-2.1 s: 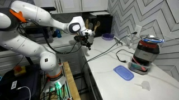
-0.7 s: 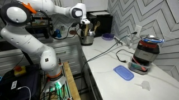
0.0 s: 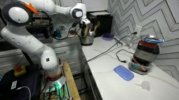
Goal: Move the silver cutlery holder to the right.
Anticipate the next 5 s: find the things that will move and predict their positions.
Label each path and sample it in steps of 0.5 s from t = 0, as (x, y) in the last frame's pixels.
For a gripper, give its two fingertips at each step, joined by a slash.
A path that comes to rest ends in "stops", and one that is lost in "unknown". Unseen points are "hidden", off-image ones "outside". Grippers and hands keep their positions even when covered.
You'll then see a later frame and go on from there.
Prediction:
silver cutlery holder with utensils: (87, 39) (87, 39) (87, 39) (87, 39) (87, 39) (87, 39) (87, 39) (87, 39) (87, 39) (90, 40) (96, 37)
gripper: (83, 39)/(84, 35) (85, 39)/(86, 35) (89, 37)/(88, 33) (88, 38)/(87, 34) (88, 38)/(87, 34) (87, 39)/(87, 35) (87, 42)/(86, 39) (86, 42)/(86, 40) (86, 41)/(86, 41) (88, 41)/(88, 41) (95, 40)/(95, 39)

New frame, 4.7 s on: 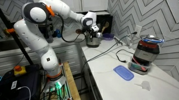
silver cutlery holder with utensils: (93, 40) (99, 35) (103, 37) (104, 42) (105, 48) (110, 61) (118, 71) (128, 75) (149, 76) (153, 81) (161, 86)
gripper: (91, 42)/(92, 42) (97, 37)/(97, 36) (98, 36)/(98, 36) (98, 44)/(98, 43) (97, 45)/(97, 45) (100, 55)/(101, 55) (110, 65)/(110, 65) (114, 70)/(115, 70) (131, 71)/(131, 71) (138, 74)/(139, 74) (145, 82)/(145, 81)

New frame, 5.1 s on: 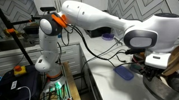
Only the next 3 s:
silver cutlery holder with utensils: (164, 87) (170, 87) (169, 94) (171, 98) (174, 97) (175, 96) (175, 97)
gripper: (149, 81)/(149, 81) (158, 78)/(158, 78) (158, 88)/(158, 88) (161, 93)/(162, 93) (163, 90)/(164, 90) (164, 89)/(165, 89) (167, 91)/(170, 92)

